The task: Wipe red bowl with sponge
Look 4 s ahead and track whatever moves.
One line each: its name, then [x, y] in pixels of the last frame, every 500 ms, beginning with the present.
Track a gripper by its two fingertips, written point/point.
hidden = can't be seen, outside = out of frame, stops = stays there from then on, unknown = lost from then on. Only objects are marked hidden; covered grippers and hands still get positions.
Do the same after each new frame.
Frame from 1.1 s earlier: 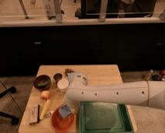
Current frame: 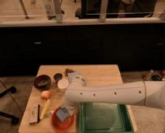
blue sponge: [63, 114] [59, 118] [56, 120] [56, 120] [57, 120] [56, 122] [57, 122] [58, 119] [55, 121]
robot's right gripper: [66, 111]/[65, 110] [62, 114]/[61, 114] [58, 117]/[57, 116] [58, 118]/[57, 117] [60, 115]/[59, 115] [58, 118]/[57, 117] [63, 121]/[62, 120] [61, 117]/[60, 116] [57, 120]/[57, 119]

